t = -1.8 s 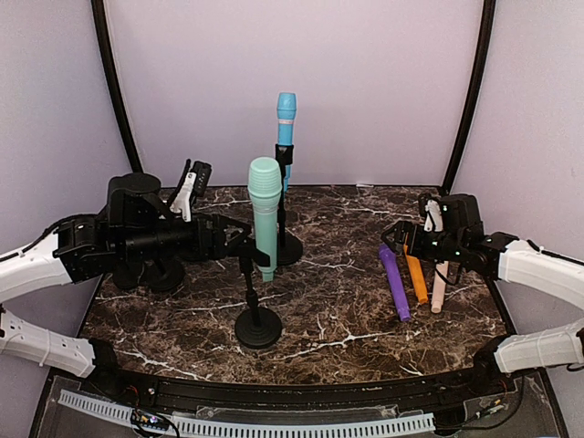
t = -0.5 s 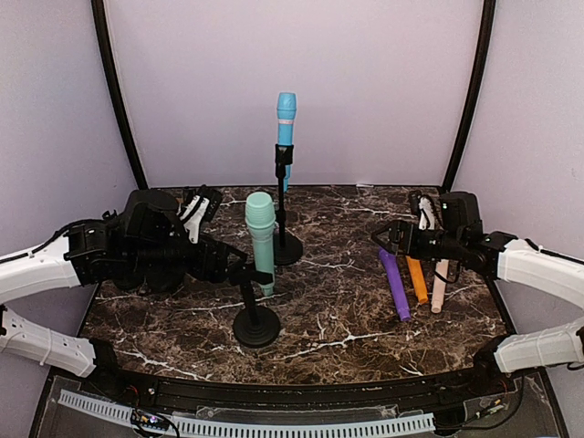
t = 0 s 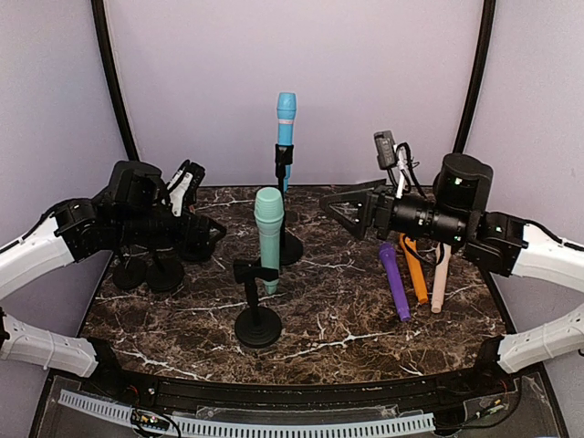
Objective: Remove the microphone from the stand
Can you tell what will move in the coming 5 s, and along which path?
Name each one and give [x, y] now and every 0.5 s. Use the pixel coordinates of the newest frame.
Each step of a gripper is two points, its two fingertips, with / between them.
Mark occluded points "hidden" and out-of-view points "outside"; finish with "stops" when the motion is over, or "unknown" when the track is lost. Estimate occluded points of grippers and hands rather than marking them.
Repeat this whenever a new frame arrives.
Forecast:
mint green microphone: [269, 235] [269, 235] [276, 233] [278, 233] [279, 234] [279, 234] [282, 234] [308, 228] [356, 244] [354, 269] [359, 278]
short black microphone stand: [256, 308] [256, 308] [259, 308] [261, 310] [263, 310] [263, 310] [264, 309] [261, 303] [236, 274] [200, 251] [199, 251]
left gripper: [227, 231]/[225, 228] [228, 241]/[226, 238] [224, 249]/[221, 246] [228, 263]/[220, 240] [245, 292]/[238, 257] [257, 294]/[253, 267] [263, 286]/[260, 274] [261, 281]/[258, 269] [235, 250]/[233, 239] [197, 228]/[195, 220] [195, 229]/[192, 219]
right gripper: [319, 203]/[323, 199] [243, 216]/[261, 206] [253, 208]/[268, 200] [257, 208]/[271, 201] [258, 209]/[272, 202] [258, 209]/[272, 202] [261, 208]/[275, 201] [289, 200]/[302, 193] [340, 212]/[351, 206] [336, 234]/[347, 228] [341, 241]/[352, 234]

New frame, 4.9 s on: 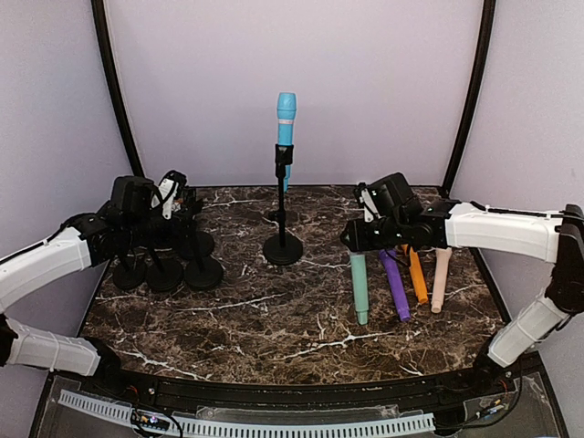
mint green microphone: [359, 276] [361, 293] [361, 293] [363, 293] [369, 291] [378, 288] [376, 289] stops
left gripper: [195, 228]/[193, 219] [189, 235]/[185, 217] [188, 234]/[185, 217] [187, 233]/[184, 217] [188, 231]/[185, 216] [191, 222]/[187, 210] [246, 202]/[241, 193] [294, 183]/[290, 177] [288, 183]/[285, 177] [285, 185]/[282, 179] [287, 197]/[284, 188]
right gripper: [340, 238]/[351, 232] [343, 261]/[356, 254] [340, 260]/[357, 253] [342, 264]/[361, 257] [353, 271]/[370, 264] [366, 262]/[382, 257] [369, 253]/[379, 248] [371, 246]/[376, 242] [369, 250]/[373, 246] stops

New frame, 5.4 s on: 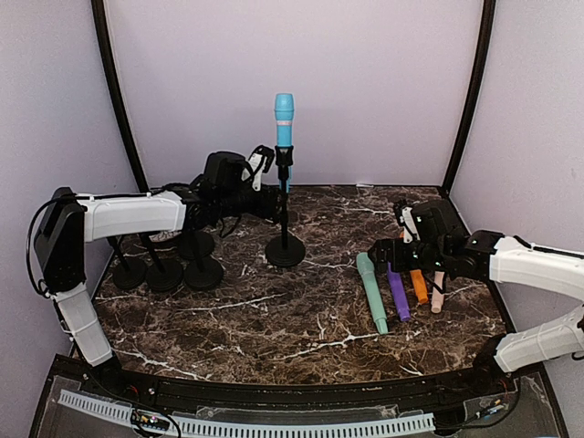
blue microphone: [285, 138] [285, 138] [281, 135] [272, 140] [279, 155] [293, 171] [304, 184] stops
tall black microphone stand: [285, 218] [285, 218] [283, 215] [274, 227] [280, 247] [293, 266] [298, 276] stops
left gripper: [288, 208]/[287, 196] [290, 209]/[288, 200] [288, 209]/[287, 201] [278, 223]/[277, 215] [284, 251]/[283, 241] [298, 279]/[297, 266] [304, 292]/[312, 270] [291, 290]/[287, 264] [285, 290]/[273, 275] [281, 294]/[280, 291] [280, 292]/[278, 289]
right gripper: [367, 254]/[371, 249] [367, 254]/[371, 249] [367, 254]/[371, 249] [367, 254]/[371, 249] [363, 252]/[368, 248] [360, 251]/[364, 248] [360, 254]/[364, 250] [360, 252]/[364, 248] [352, 211]/[355, 207] [320, 164]/[324, 159] [294, 154]/[300, 149]

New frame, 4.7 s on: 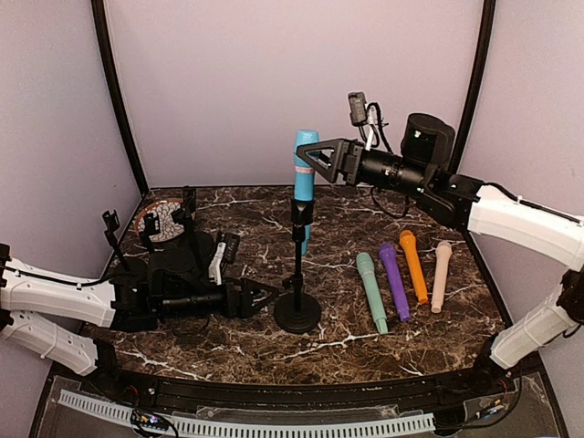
left gripper: [279, 293]/[277, 290] [281, 291]/[279, 288] [292, 285]/[291, 282] [295, 285]/[293, 281] [295, 286]/[293, 282] [295, 286]/[293, 282] [295, 286]/[293, 282] [296, 282]/[292, 273] [297, 282]/[295, 276] [297, 282]/[296, 276] [292, 280]/[290, 274]

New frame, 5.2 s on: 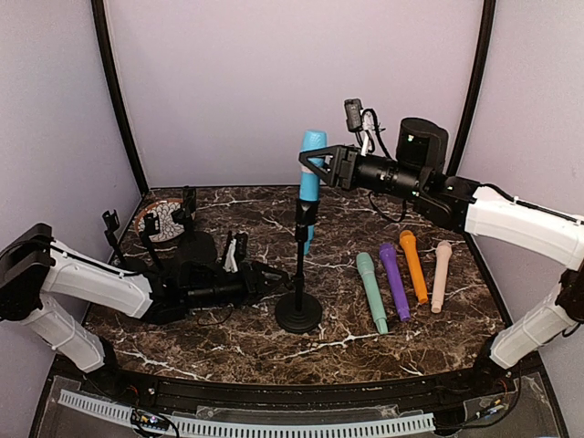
left gripper: [289, 278]/[287, 273] [271, 267]/[270, 264] [270, 284]/[255, 258] [284, 310]/[279, 277] [298, 308]/[295, 279] [306, 306]/[303, 279] [309, 303]/[306, 278] [305, 301]/[304, 276] [297, 296]/[297, 277] [298, 291]/[297, 281] [298, 289]/[297, 283]
right gripper: [298, 157]/[305, 152] [298, 160]/[305, 156] [304, 160]/[310, 155] [325, 164]/[328, 160] [346, 175]/[348, 170] [350, 178]/[353, 174] [352, 178]/[355, 174] [347, 180]/[350, 176] [317, 183]/[321, 179] [298, 168]/[304, 164] [293, 171]/[300, 166]

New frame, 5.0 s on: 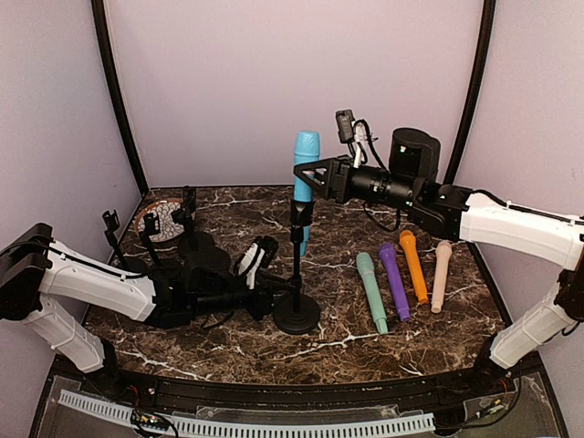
tall black microphone stand: [297, 277] [294, 279] [293, 279] [293, 279] [293, 279] [294, 278] [294, 278] [291, 282] [289, 283] stops
left gripper: [298, 289]/[297, 283] [292, 290]/[291, 285] [290, 290]/[283, 278] [289, 294]/[276, 270] [288, 293]/[281, 277] [289, 288]/[285, 280] [289, 287]/[287, 282] [285, 291]/[284, 287] [282, 293]/[280, 289] [277, 296]/[271, 279] [272, 300]/[260, 266]

